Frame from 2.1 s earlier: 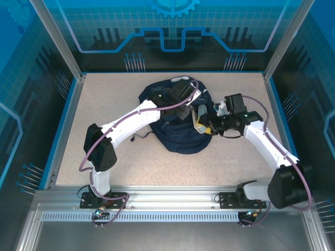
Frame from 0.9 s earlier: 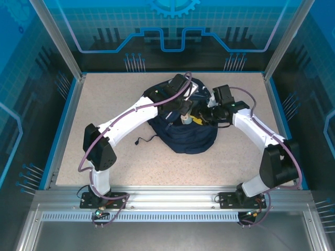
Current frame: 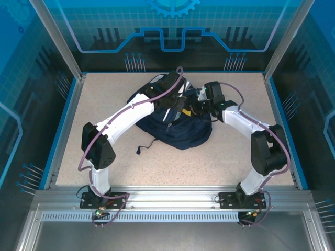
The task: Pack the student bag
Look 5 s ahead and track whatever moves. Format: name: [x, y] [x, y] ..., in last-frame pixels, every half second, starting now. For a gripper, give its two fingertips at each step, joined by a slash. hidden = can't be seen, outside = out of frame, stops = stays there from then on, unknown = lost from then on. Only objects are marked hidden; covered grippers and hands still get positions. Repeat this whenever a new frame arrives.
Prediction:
navy blue backpack: [171, 112] [170, 113] [170, 113] [170, 113] [170, 113] [170, 113] [169, 113] [169, 113] [170, 112] [165, 109] [165, 109]
robot's left gripper: [180, 102]/[181, 103] [164, 104]/[178, 104] [144, 130]/[154, 121] [139, 127]/[148, 117] [139, 127]/[148, 116] [142, 128]/[150, 117] [157, 123]/[159, 118] [158, 123]/[158, 123] [157, 119]/[157, 118] [135, 110]/[139, 104] [134, 125]/[140, 116]
robot's right gripper: [179, 107]/[182, 110] [198, 125]/[207, 129] [169, 137]/[181, 137] [166, 136]/[173, 137] [173, 136]/[175, 137] [174, 136]/[174, 136] [167, 132]/[167, 132] [174, 132]/[174, 132] [183, 124]/[183, 124] [156, 128]/[156, 128] [162, 133]/[169, 129]

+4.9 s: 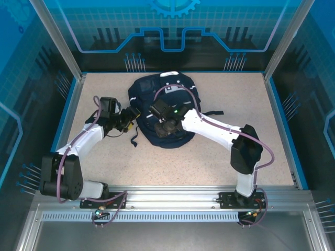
navy blue backpack: [165, 109] [165, 109] [165, 109] [165, 109] [164, 109] [159, 113] [156, 115] stops
robot's left gripper: [133, 123]/[139, 115] [139, 125]/[144, 116] [147, 127]/[151, 119] [150, 123]/[150, 122] [149, 123]/[149, 122] [127, 123]/[131, 115] [134, 130]/[137, 122] [138, 125]/[138, 125] [139, 125]/[139, 124] [113, 121]/[126, 109] [89, 134]/[106, 125]
robot's right gripper: [161, 131]/[169, 128] [166, 129]/[169, 128] [167, 127]/[167, 127] [170, 126]/[170, 126] [195, 115]/[195, 115] [173, 126]/[173, 126] [157, 132]/[157, 132] [160, 132]/[160, 132] [173, 122]/[173, 122] [195, 105]/[215, 102] [233, 119]/[253, 122]

